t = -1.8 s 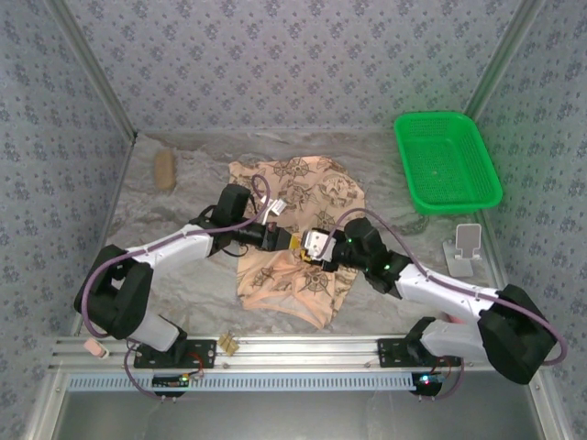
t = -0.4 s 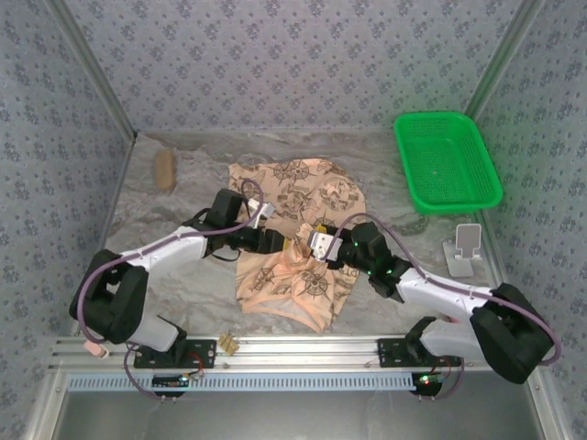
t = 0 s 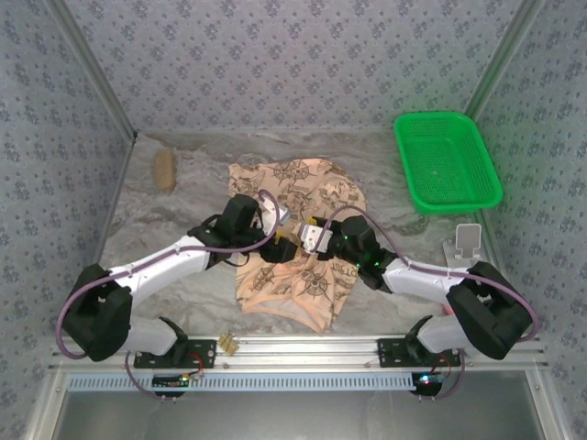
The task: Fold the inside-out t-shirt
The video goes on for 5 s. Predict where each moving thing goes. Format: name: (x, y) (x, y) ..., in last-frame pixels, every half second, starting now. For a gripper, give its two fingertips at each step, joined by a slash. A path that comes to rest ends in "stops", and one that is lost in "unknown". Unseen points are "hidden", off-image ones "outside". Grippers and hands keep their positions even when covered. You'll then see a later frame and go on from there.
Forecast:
robot's left gripper: (285, 240)/(297, 249) (284, 234)/(299, 243) (307, 225)/(321, 239) (320, 225)/(326, 232) (293, 218)/(293, 218) (295, 226)/(295, 226) (297, 229)/(297, 229) (288, 224)/(288, 224) (282, 234)/(282, 234) (289, 235)/(289, 235) (293, 233)/(293, 233)
robot's right gripper: (303, 234)/(307, 223) (322, 215)/(336, 203) (352, 193)/(381, 193) (375, 210)/(397, 221) (313, 249)/(326, 245) (297, 249)/(306, 246) (299, 238)/(301, 238) (312, 229)/(312, 229) (337, 254)/(345, 254) (323, 263)/(329, 244) (318, 262)/(315, 248)

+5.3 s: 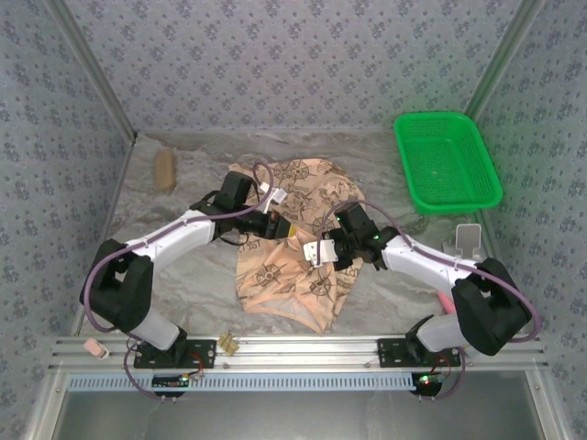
peach patterned t-shirt: (296, 237) (296, 237) (296, 237) (296, 237) (296, 236) (296, 236) (293, 236) (282, 238) (280, 240) (280, 240) (285, 240)
robot's left gripper: (294, 232)/(294, 232) (279, 221)/(279, 221) (280, 195)/(280, 195) (263, 202)/(278, 204) (278, 272)/(293, 279) (249, 218)/(269, 215) (222, 230)/(242, 223) (213, 237)/(233, 225) (219, 261)/(237, 247) (220, 282)/(231, 271) (247, 255)/(247, 255)
robot's right gripper: (318, 254)/(318, 252) (318, 240)/(318, 240) (300, 267)/(299, 267) (309, 235)/(320, 220) (337, 236)/(351, 234) (307, 218)/(321, 219) (299, 228)/(300, 228) (259, 234)/(261, 233) (270, 256)/(281, 249) (308, 241)/(324, 236) (345, 240)/(352, 240)

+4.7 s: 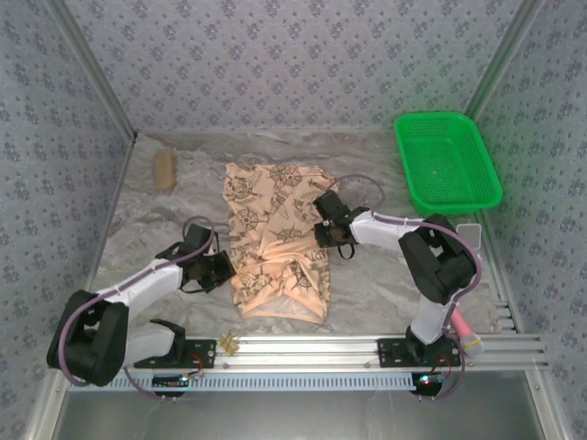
peach patterned t-shirt: (280, 240) (288, 239) (289, 239) (303, 251) (308, 256) (306, 238) (283, 190) (292, 208) (292, 205) (306, 193) (326, 223)
robot's left gripper: (232, 275)/(233, 274) (269, 254)/(269, 254) (294, 264)/(294, 264) (348, 268)/(348, 268) (341, 274)/(341, 274) (249, 209)/(249, 209) (210, 148)/(210, 148) (225, 223)/(225, 223) (222, 193)/(222, 193) (209, 176)/(209, 176) (217, 141)/(217, 141)
robot's right gripper: (323, 238)/(329, 237) (342, 223)/(359, 223) (301, 180)/(320, 181) (282, 188)/(300, 189) (299, 201)/(307, 200) (323, 173)/(323, 173) (371, 101)/(371, 101) (367, 211)/(367, 211) (370, 165)/(370, 165) (411, 115)/(411, 116) (407, 101)/(407, 101)

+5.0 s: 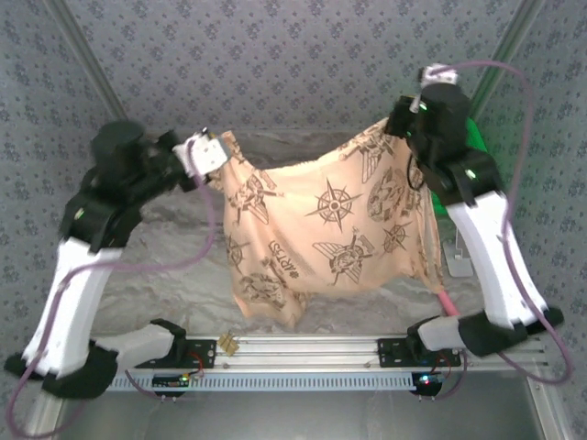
peach patterned t-shirt: (326, 223) (294, 165) (295, 181) (304, 222) (307, 244) (307, 244) (307, 244) (307, 243) (304, 238) stops
robot's left gripper: (217, 142)/(217, 142) (204, 107)/(204, 107) (172, 142)/(172, 143) (216, 111)/(216, 111) (221, 143)/(234, 150) (220, 175)/(235, 174) (224, 185)/(227, 185) (224, 170)/(224, 170) (216, 146)/(227, 149) (218, 174)/(229, 174) (220, 167)/(226, 167)
robot's right gripper: (408, 101)/(409, 101) (396, 93)/(396, 93) (439, 128)/(439, 128) (393, 116)/(393, 116) (359, 162)/(379, 167) (345, 196)/(370, 202) (338, 239)/(360, 241) (338, 243)/(358, 244) (335, 241)/(359, 242) (345, 229)/(371, 232) (348, 235)/(376, 239)

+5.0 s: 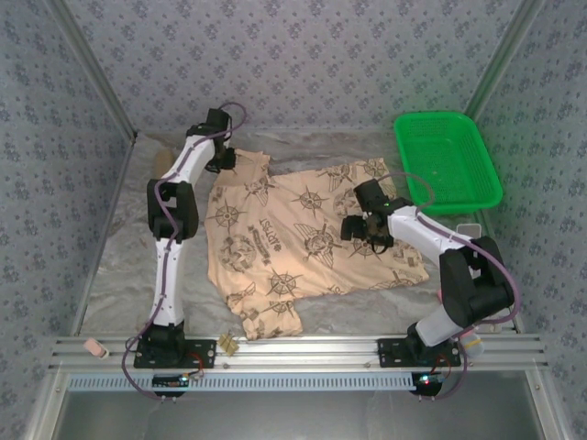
peach patterned t-shirt: (304, 237) (304, 237) (304, 237) (288, 223) (281, 216) stops
robot's left gripper: (219, 167)/(226, 167) (216, 175)/(222, 174) (237, 209)/(244, 206) (219, 186)/(225, 184) (220, 168)/(227, 165) (200, 217)/(209, 213) (195, 274)/(205, 268) (195, 277)/(206, 270) (203, 290)/(213, 283) (211, 296)/(211, 295) (201, 303)/(213, 294)
robot's right gripper: (348, 235)/(376, 239) (285, 256)/(307, 244) (330, 214)/(358, 219) (344, 180)/(369, 190) (331, 185)/(357, 189) (265, 309)/(258, 281) (249, 305)/(245, 293) (242, 265)/(242, 263) (244, 290)/(247, 271) (249, 292)/(249, 286) (258, 305)/(257, 285)

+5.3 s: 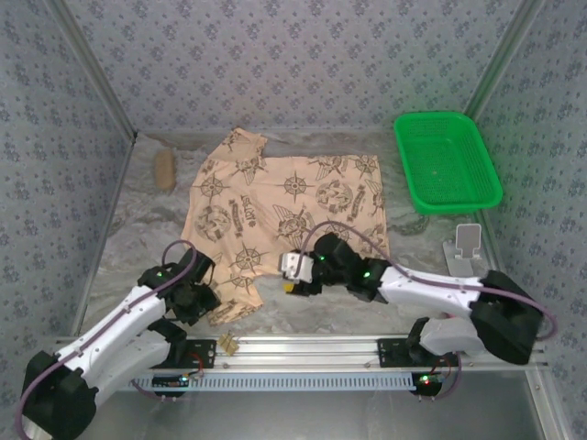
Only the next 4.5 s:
peach patterned t-shirt: (280, 220) (280, 220) (280, 220) (279, 218) (278, 228) (276, 238) stops
robot's left gripper: (203, 316)/(214, 307) (210, 319)/(210, 318) (202, 303)/(203, 303) (196, 290)/(196, 290) (187, 304)/(187, 304) (171, 275)/(171, 275) (190, 225)/(216, 213) (161, 254)/(175, 242) (175, 285)/(182, 279) (168, 299)/(175, 294)
robot's right gripper: (284, 284)/(286, 264) (320, 243)/(332, 226) (345, 291)/(347, 269) (373, 287)/(375, 273) (370, 295)/(370, 295) (378, 297)/(378, 296) (369, 257)/(376, 245) (285, 259)/(287, 241) (210, 267)/(211, 249) (216, 253)/(216, 252)

